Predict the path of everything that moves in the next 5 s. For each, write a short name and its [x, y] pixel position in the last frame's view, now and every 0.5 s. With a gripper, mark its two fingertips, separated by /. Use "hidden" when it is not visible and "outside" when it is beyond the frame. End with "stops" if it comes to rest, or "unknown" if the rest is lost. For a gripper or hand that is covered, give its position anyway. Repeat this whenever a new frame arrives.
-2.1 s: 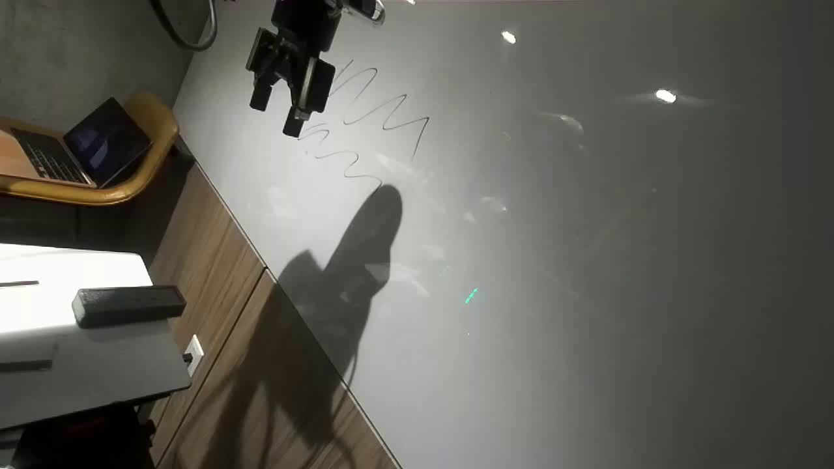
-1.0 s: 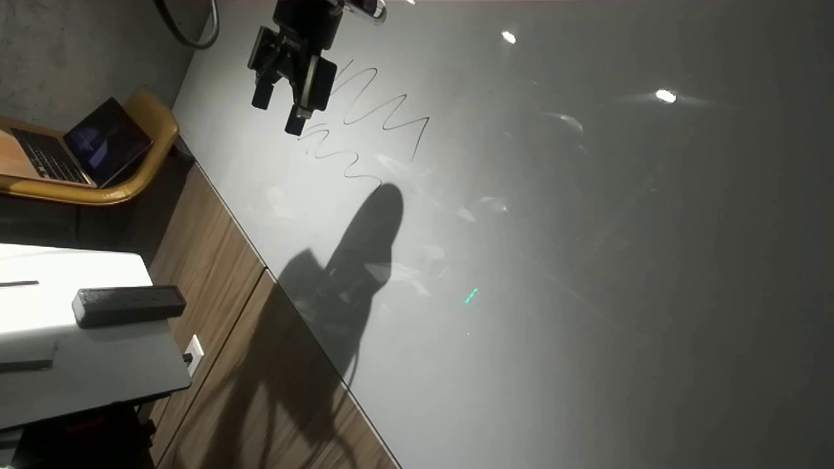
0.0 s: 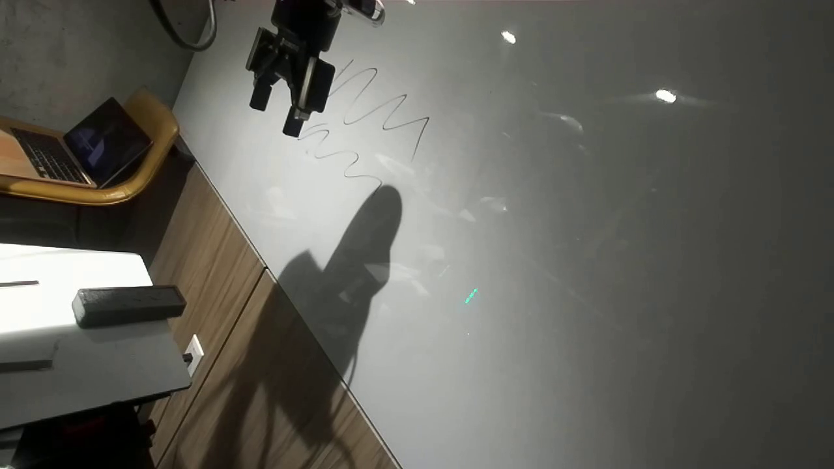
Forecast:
black whiteboard eraser: [128, 305] [128, 305] [128, 305] [128, 305] [128, 305] [128, 305] [128, 305] [128, 305] [130, 302] [146, 281] [163, 260]
gripper: [291, 135]/[259, 111] [246, 150]/[214, 124] [206, 198]/[179, 169] [188, 248]/[167, 217] [158, 274]/[138, 241] [142, 297]/[124, 261] [139, 306]/[121, 269] [137, 311]/[119, 274] [136, 313]/[117, 276] [129, 313]/[117, 292] [147, 298]/[135, 278]

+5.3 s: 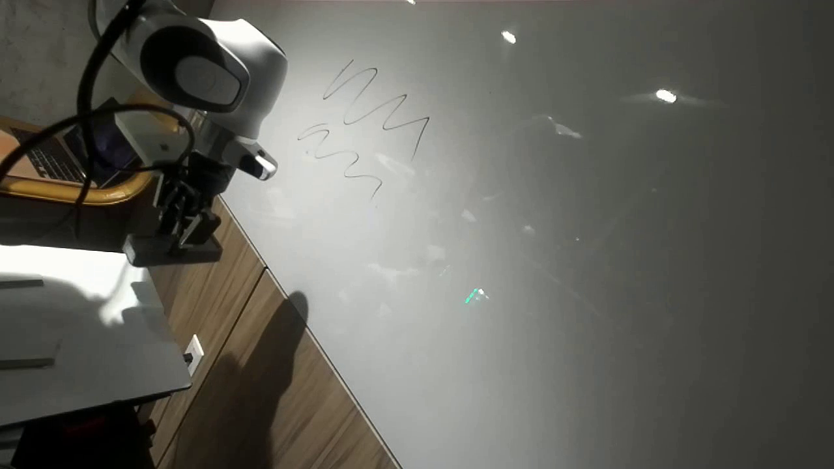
black whiteboard eraser: [172, 249] [206, 211] [240, 173] [271, 139] [273, 149] [278, 160] [290, 158] [309, 137] [329, 116] [343, 105] [358, 98]
gripper: [174, 259]/[161, 241] [211, 193]/[196, 178] [250, 152]/[235, 139] [273, 144]/[258, 134] [278, 153]/[263, 145] [275, 168]/[261, 161] [291, 170]/[278, 163] [308, 156]/[297, 150] [327, 125]/[315, 119] [345, 107]/[333, 102] [357, 103]/[345, 98]

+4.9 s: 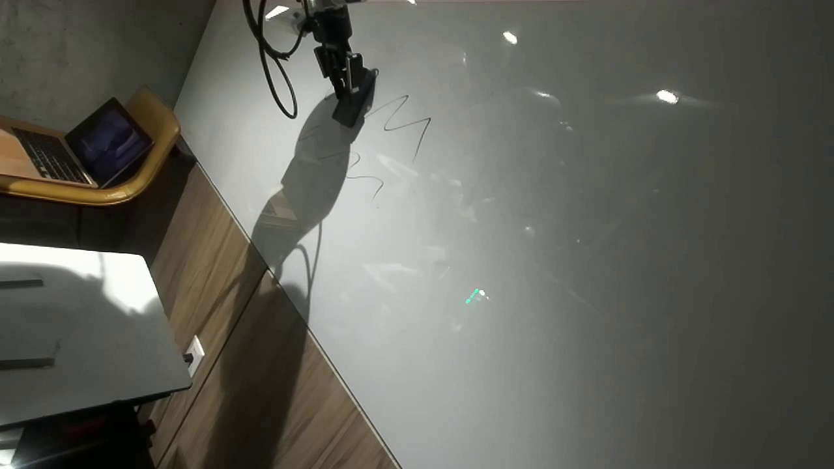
black whiteboard eraser: [354, 98] [378, 103] [426, 122] [486, 157] [455, 148] [401, 127] [381, 135] [377, 158] [373, 176] [348, 149] [333, 130]
gripper: [355, 103]/[343, 98] [378, 108]/[366, 104] [426, 126]/[412, 125] [493, 163]/[476, 162] [494, 169]/[477, 163] [401, 125]/[389, 114] [369, 141]/[355, 129] [378, 178]/[362, 167] [374, 187]/[358, 177] [348, 155]/[333, 146] [333, 135]/[320, 126]

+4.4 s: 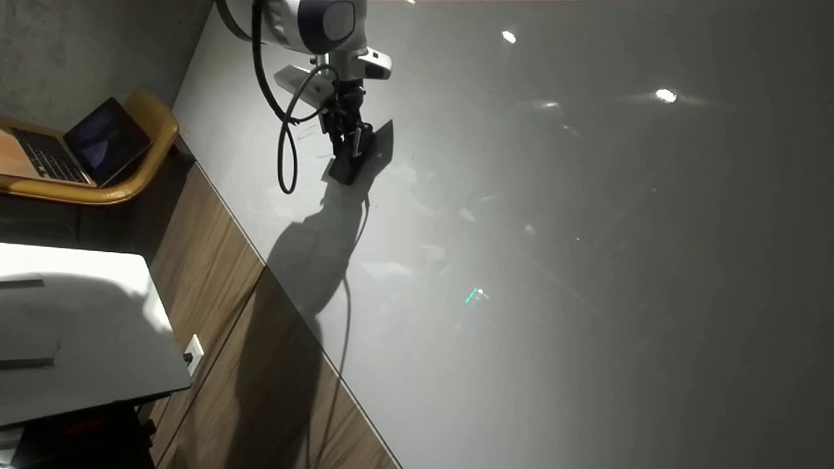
black whiteboard eraser: [352, 154] [335, 131] [328, 139] [341, 161] [349, 175] [357, 188] [354, 187] [320, 145] [304, 115] [293, 103] [281, 103]
gripper: [353, 163]/[338, 154] [336, 137]/[322, 127] [330, 147]/[316, 138] [342, 170]/[328, 162] [366, 203]/[352, 195] [386, 223]/[371, 214] [351, 196]/[338, 187] [319, 152]/[305, 143] [307, 120]/[293, 111] [287, 105]/[274, 96] [284, 110]/[272, 101]

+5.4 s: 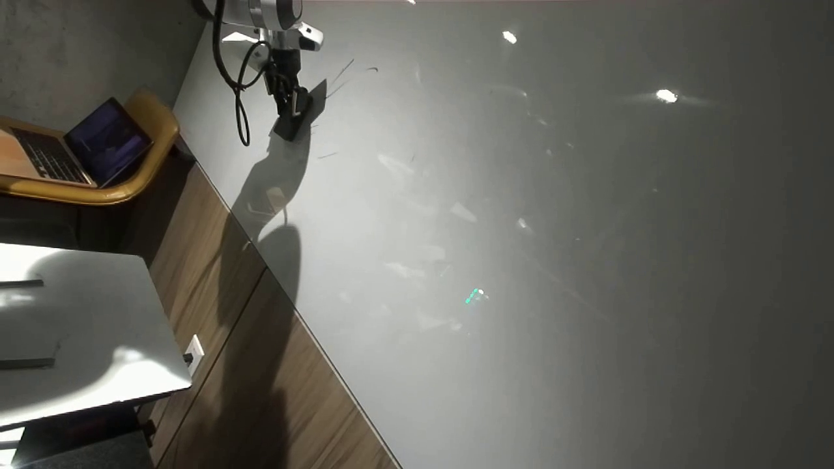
black whiteboard eraser: [293, 116] [304, 137] [330, 160] [354, 157] [342, 83] [326, 31] [311, 42] [304, 63] [308, 73] [323, 78] [348, 86]
gripper: [294, 122]/[283, 114] [303, 144]/[292, 137] [329, 173]/[317, 166] [367, 176]/[353, 169] [368, 81]/[353, 74] [326, 35]/[310, 27] [313, 49]/[297, 41] [308, 73]/[293, 66] [313, 87]/[298, 80] [325, 89]/[310, 84] [351, 88]/[337, 83]

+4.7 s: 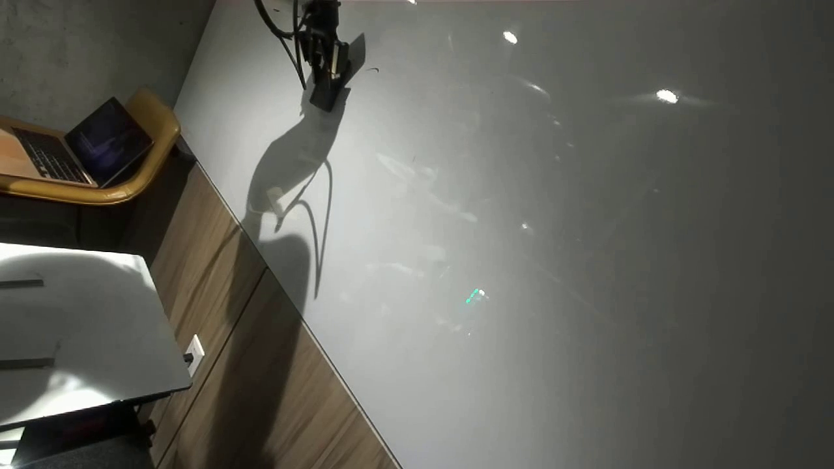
black whiteboard eraser: [330, 81] [363, 90] [397, 99] [348, 155] [273, 208] [185, 252] [152, 265] [151, 266] [146, 269] [140, 273] [130, 281]
gripper: [333, 89]/[319, 83] [369, 90]/[355, 86] [404, 106]/[388, 102] [360, 156]/[344, 150] [285, 222]/[267, 214] [182, 269]/[162, 257] [152, 269]/[134, 256] [150, 272]/[137, 259] [147, 272]/[137, 258] [137, 277]/[127, 263] [137, 285]/[123, 264]

